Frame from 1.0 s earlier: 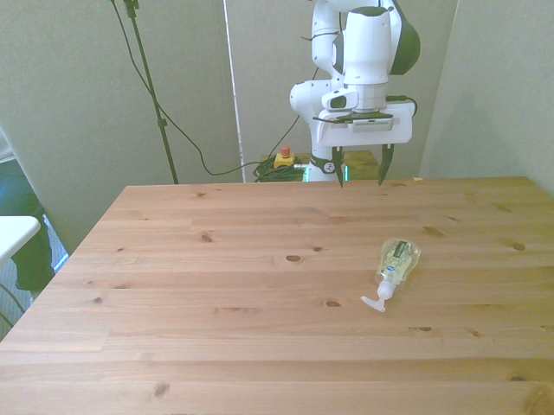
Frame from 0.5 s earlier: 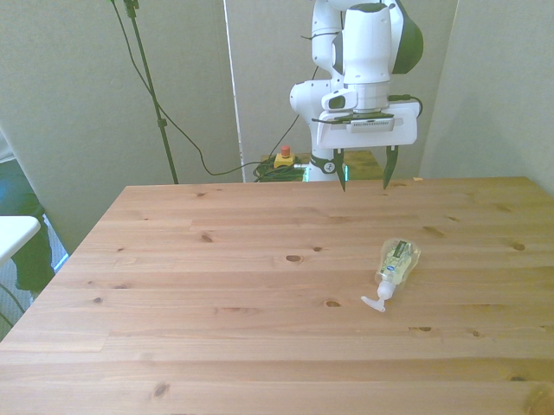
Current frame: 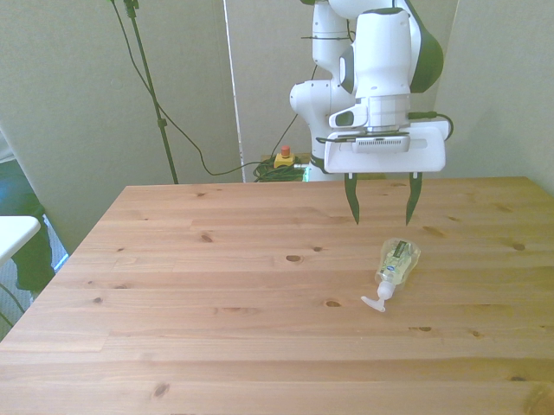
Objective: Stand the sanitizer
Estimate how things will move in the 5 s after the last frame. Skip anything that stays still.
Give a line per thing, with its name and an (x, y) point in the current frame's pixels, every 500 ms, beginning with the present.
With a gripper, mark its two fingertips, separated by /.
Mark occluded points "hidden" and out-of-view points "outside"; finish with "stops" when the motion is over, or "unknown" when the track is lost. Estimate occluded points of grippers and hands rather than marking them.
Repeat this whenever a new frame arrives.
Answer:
clear sanitizer pump bottle: (395, 271) (395, 271) (395, 271) (395, 271) (393, 271) (386, 270) (371, 266) (346, 258) (327, 266) (324, 273) (329, 271)
robot gripper with black fingers: (357, 225)/(407, 226) (364, 276)/(417, 284) (363, 287)/(406, 294) (362, 298)/(395, 305) (365, 304)/(384, 310) (366, 301)/(374, 306) (354, 283)/(363, 288) (333, 244)/(342, 248) (317, 237)/(326, 242) (315, 242)/(329, 251) (319, 240)/(344, 254)

